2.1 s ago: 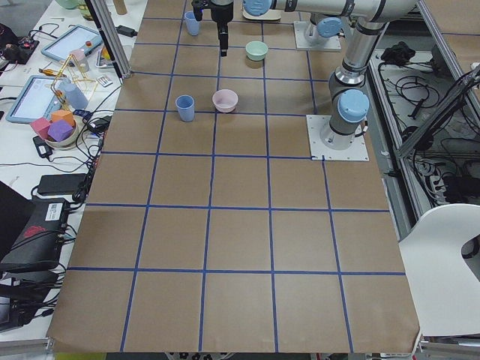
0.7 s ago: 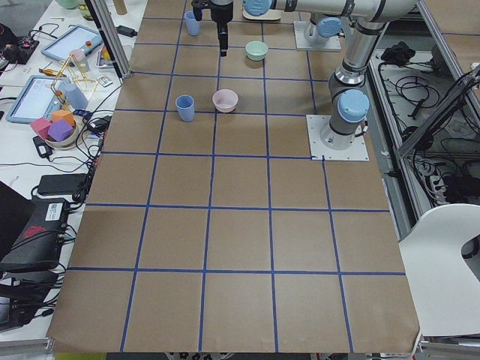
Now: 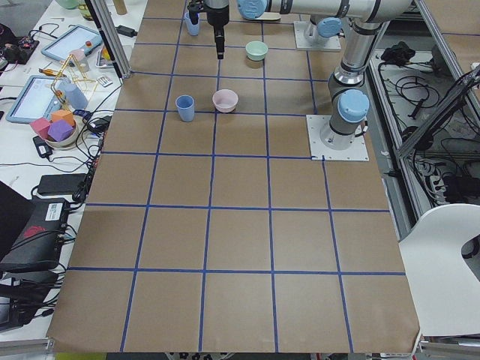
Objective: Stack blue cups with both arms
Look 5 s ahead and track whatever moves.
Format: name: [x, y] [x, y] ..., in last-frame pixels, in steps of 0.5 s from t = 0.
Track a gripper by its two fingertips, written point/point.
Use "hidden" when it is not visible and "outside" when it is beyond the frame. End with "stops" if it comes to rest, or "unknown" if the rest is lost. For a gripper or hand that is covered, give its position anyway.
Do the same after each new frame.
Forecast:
blue cup: [185, 108] [185, 108] [185, 108] [185, 108] [185, 108] [186, 107] [199, 90] [212, 73] [217, 66] stops
robot's left gripper: [221, 59]/[219, 45] [207, 69]/[207, 54] [186, 85]/[187, 70] [182, 97]/[184, 83] [185, 103]/[188, 92] [187, 99]/[187, 98] [190, 74]/[190, 73] [212, 58]/[212, 57] [216, 58]/[216, 57] [216, 61]/[216, 58] [217, 48]/[214, 38]
robot's right gripper: outside outside outside outside outside [204, 0]/outside [199, 6]/outside [195, 10]/[195, 1] [193, 18]/[193, 10] [195, 20]/[195, 17] [200, 12]/[200, 12]

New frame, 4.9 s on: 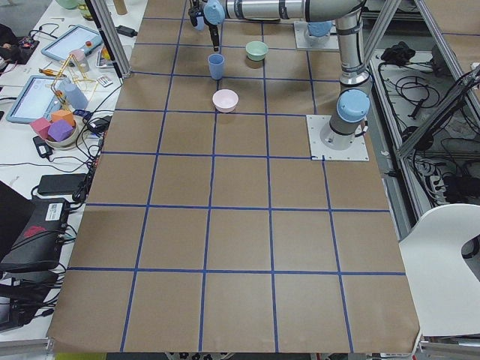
blue cup: [197, 18] [204, 14] [209, 15] [212, 27] [214, 39] [216, 47] [216, 48] [216, 50] [216, 55] [215, 58] [215, 58]
robot's left gripper: [216, 51]/[214, 42] [225, 39]/[223, 26] [228, 49]/[227, 35] [225, 54]/[225, 39] stops
robot's right gripper: [199, 13]/[199, 13] [205, 1]/[205, 0] [212, 10]/[212, 10] [218, 27]/[218, 26] [219, 40]/[219, 39] [220, 43]/[220, 43] [220, 43]/[220, 43] [219, 45]/[219, 44] [219, 47]/[220, 43] [210, 34]/[214, 24] [214, 11]/[216, 1]

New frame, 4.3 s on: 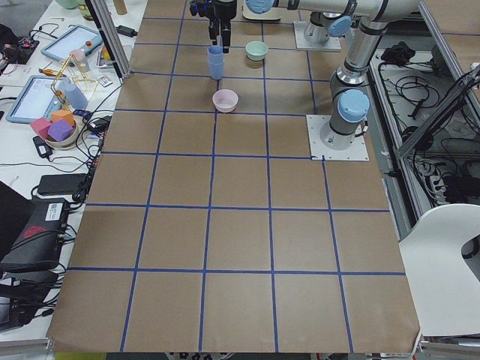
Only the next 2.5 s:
robot's right gripper: [216, 46]/[218, 37] [210, 21]/[213, 11] [216, 2]/outside outside outside outside

